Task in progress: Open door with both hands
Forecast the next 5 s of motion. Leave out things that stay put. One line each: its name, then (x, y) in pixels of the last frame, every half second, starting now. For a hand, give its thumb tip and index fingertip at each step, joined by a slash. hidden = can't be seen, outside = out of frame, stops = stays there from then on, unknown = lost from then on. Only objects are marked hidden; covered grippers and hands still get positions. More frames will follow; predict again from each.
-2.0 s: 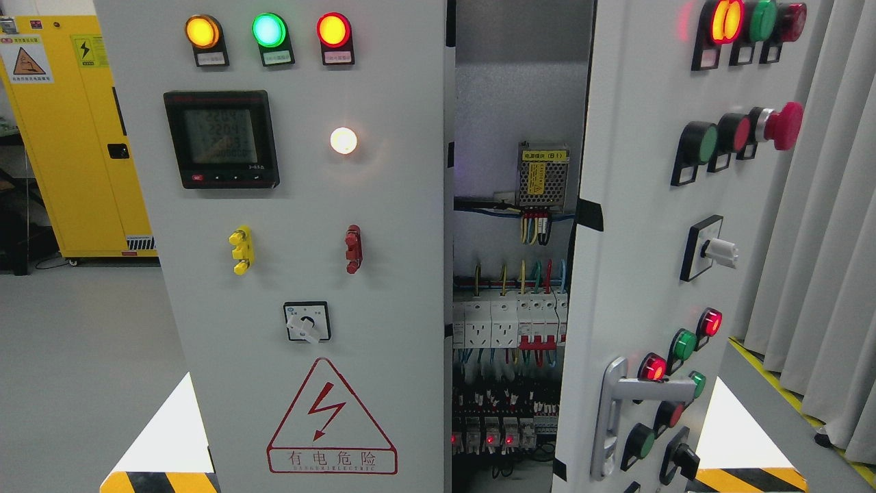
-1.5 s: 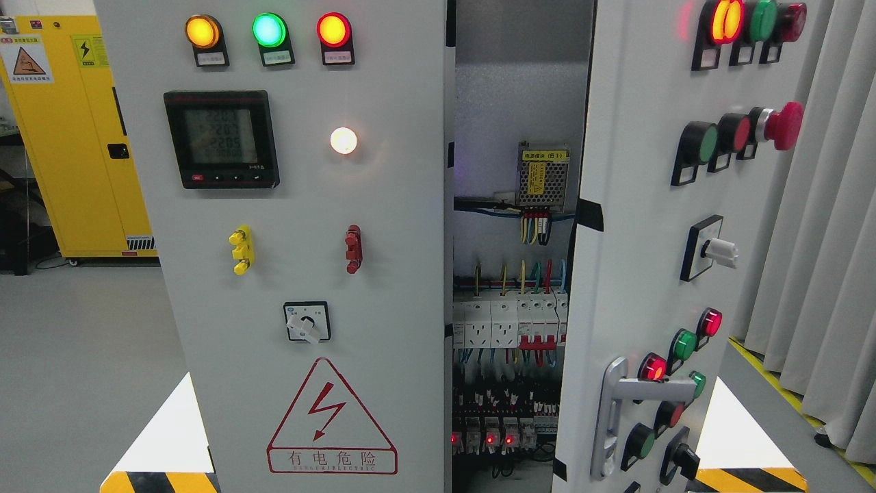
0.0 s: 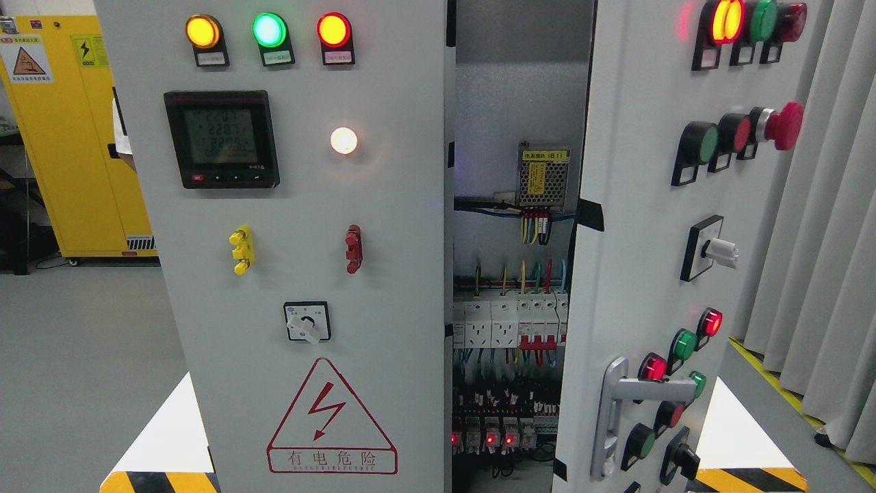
grey cabinet door with buttons and handle: (673, 233) (673, 233) (673, 233) (673, 233) (673, 233) (673, 233) (673, 233) (673, 233) (680, 233) (705, 235) (760, 244)
left robot hand: outside outside outside (281, 446)/(360, 440) (302, 354)/(390, 344) (330, 285)/(432, 268) (393, 245)/(499, 238) (460, 217)/(562, 218) (541, 215)/(618, 216) (596, 223)/(666, 224) (669, 227)/(744, 231)

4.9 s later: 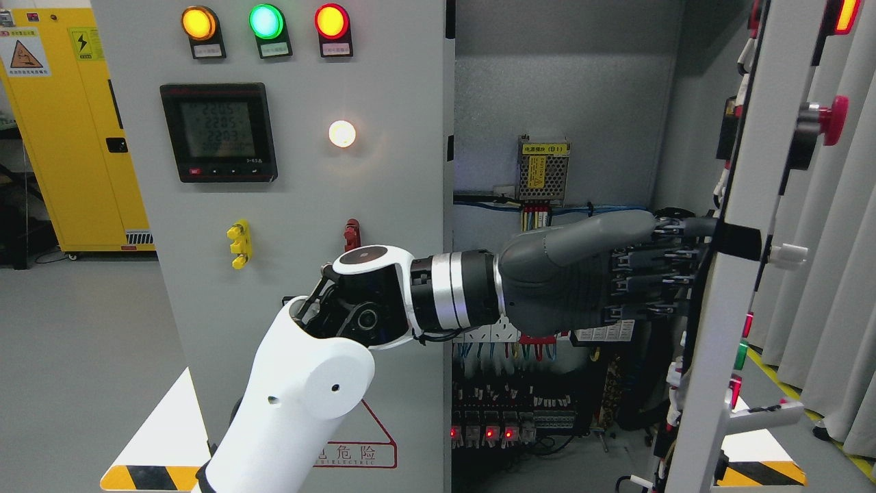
grey cabinet door with buttons and handle: (750, 241) (802, 257) (807, 267) (810, 271) stops
left robot hand: (654, 223)/(725, 227) (735, 241)/(822, 246) (820, 238)/(867, 243) (875, 230)/(875, 238) (875, 215)/(875, 226) (875, 229)/(875, 239) (875, 226)/(875, 233) (734, 283)/(783, 282) (587, 385)/(630, 359) (479, 469)/(512, 447) outside

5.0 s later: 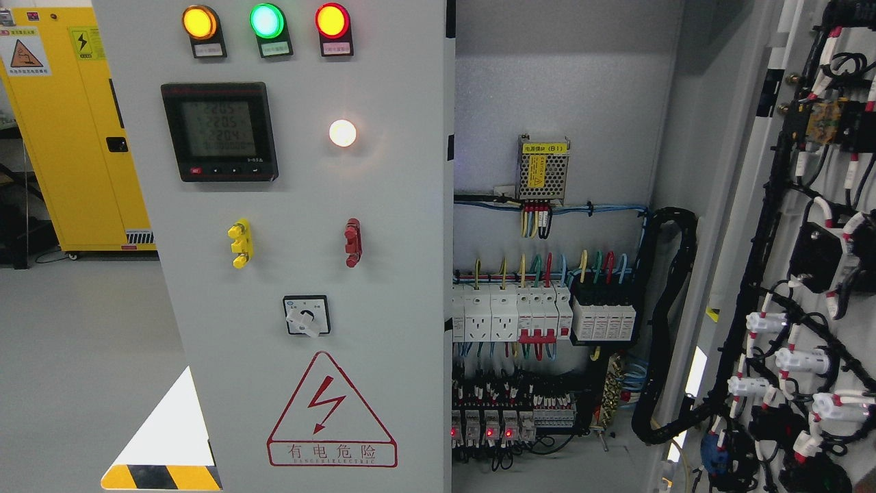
right robot hand: outside outside outside outside outside outside outside outside outside (534, 492)/(542, 481) (510, 471)/(520, 411)

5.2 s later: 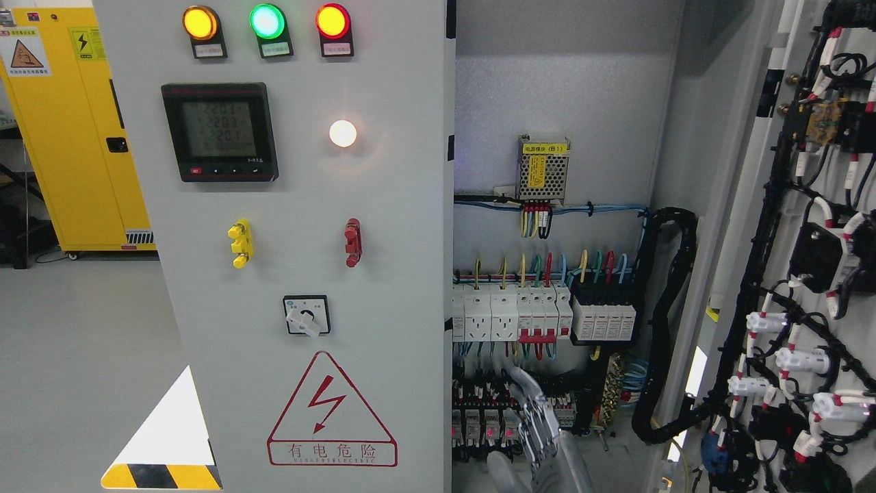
right robot hand: (494, 456)/(505, 363) (471, 348)/(494, 271) (456, 295)/(482, 234) (453, 281)/(476, 231) (451, 272)/(464, 230) (452, 261)/(454, 226) (451, 254)/(445, 221) (456, 250)/(437, 218) (458, 248)/(430, 218) (461, 247)/(426, 218) (461, 252)/(422, 222)

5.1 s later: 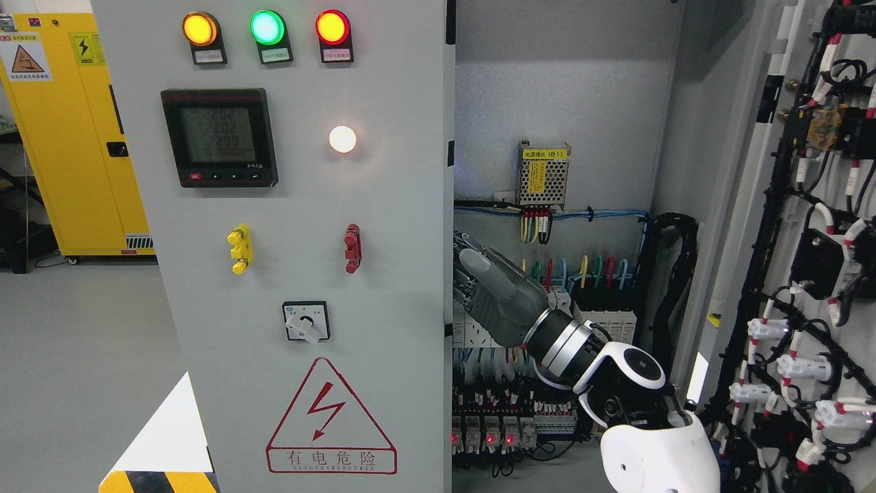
grey cabinet door with meter and warning sign: (301, 230) (300, 230) (298, 230) (295, 230) (262, 229) (148, 247) (84, 263) stops
right robot hand: (461, 253)/(422, 223) (464, 251)/(420, 220) (468, 248)/(420, 217) (470, 248)/(420, 216) (472, 251)/(420, 217) (457, 286)/(399, 245) (410, 387)/(350, 334) outside outside outside outside

